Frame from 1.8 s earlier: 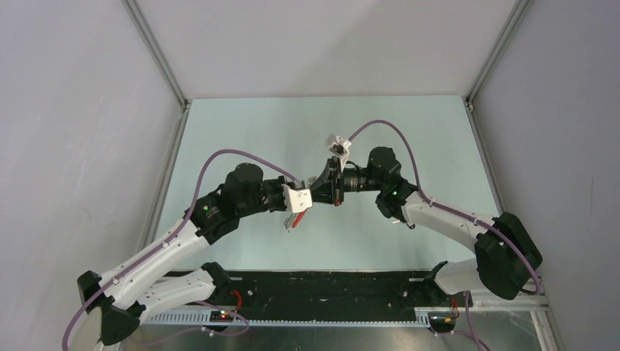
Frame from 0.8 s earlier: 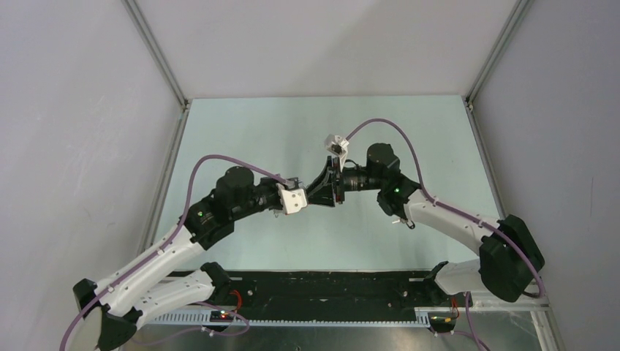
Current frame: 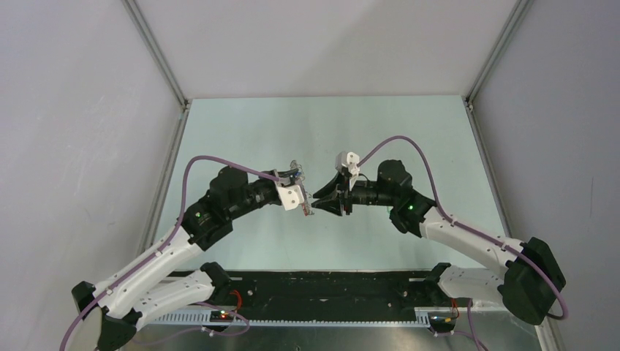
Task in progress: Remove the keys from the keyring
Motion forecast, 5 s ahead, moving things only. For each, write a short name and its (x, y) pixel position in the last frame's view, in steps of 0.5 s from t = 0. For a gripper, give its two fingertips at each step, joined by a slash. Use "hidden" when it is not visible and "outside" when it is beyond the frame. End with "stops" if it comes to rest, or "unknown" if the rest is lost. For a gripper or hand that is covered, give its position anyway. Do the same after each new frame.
metal keyring holder with red handle: (302, 188) (303, 185) (302, 186) (302, 189) (301, 190) (301, 192) (301, 195) (301, 198) (298, 204) (303, 197) (305, 192)
key with blue tag: (298, 177) (299, 177) (299, 178) (300, 179) (300, 179) (301, 180) (301, 181) (302, 182) (301, 184) (304, 183) (315, 181)
robot's right gripper: (312, 203)/(313, 195) (311, 189)/(314, 181) (307, 184)/(309, 177) (304, 187)/(305, 181) (302, 184)/(302, 182) (301, 182)/(301, 182) (303, 187)/(303, 187) (303, 191)/(303, 191) (303, 192)/(303, 192) (304, 191)/(305, 189) (327, 179)/(331, 175)

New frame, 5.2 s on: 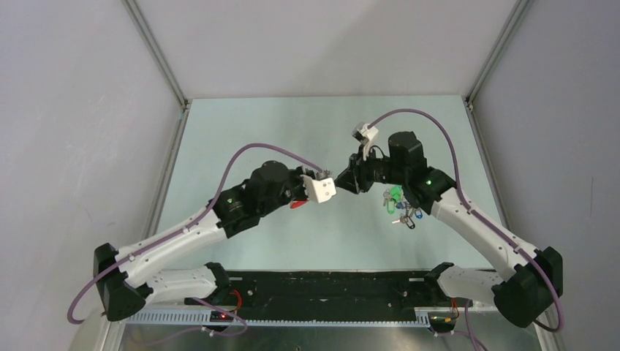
metal keyring holder with red handle: (309, 190) (312, 188) (313, 187) (322, 193) (335, 197) (343, 194) (344, 176) (341, 152) stops
key with blue tag: hidden hidden hidden hidden (334, 197) (343, 191) (345, 172) (344, 150) (345, 143) stops
robot's left gripper: (308, 172)/(308, 172) (302, 167)/(302, 167) (303, 182)/(303, 182) (309, 204)/(309, 204) (331, 204)/(331, 204) (344, 197)/(344, 197) (350, 174)/(350, 174) (345, 147)/(345, 147) (349, 138)/(349, 138) stops
robot's right gripper: (334, 182)/(338, 177) (344, 179)/(349, 174) (342, 190)/(347, 181) (341, 201)/(345, 190) (341, 208)/(344, 198) (341, 202)/(345, 191) (349, 181)/(354, 172) (350, 156)/(354, 149) (347, 148)/(350, 141) (347, 142)/(350, 136) (347, 146)/(352, 136)

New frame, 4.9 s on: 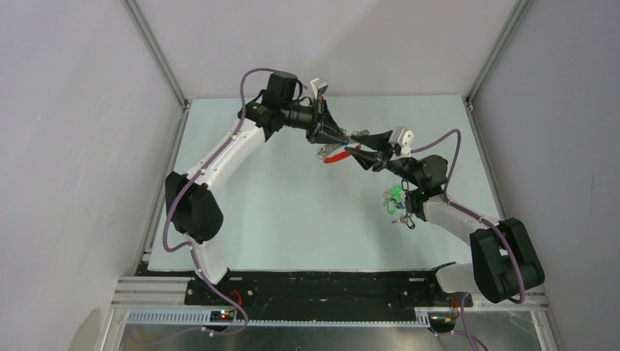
metal keyring holder with red handle: (342, 147) (342, 148) (344, 145) (345, 144) (347, 143) (350, 139) (391, 137) (439, 134) (444, 142) (421, 151) (351, 157)
key with blue tag: (346, 143) (345, 142) (344, 142) (343, 142) (342, 146) (340, 148) (326, 148) hidden (380, 204) stops
robot's left gripper: (348, 141)/(348, 141) (349, 139)/(349, 139) (348, 141)/(348, 140) (347, 140)/(347, 139) (342, 144)/(342, 144) (342, 147)/(342, 147) (335, 153)/(335, 153) (388, 193)/(388, 193) (373, 197)/(398, 201) (298, 153)/(324, 151) (244, 152)/(273, 149)
robot's right gripper: (346, 145)/(351, 135) (347, 145)/(352, 136) (343, 140)/(348, 131) (344, 133)/(344, 133) (350, 133)/(350, 133) (352, 132)/(352, 132) (396, 121)/(396, 121) (445, 130)/(445, 130) (455, 135)/(455, 135) (433, 144)/(433, 144) (352, 139)/(368, 137)

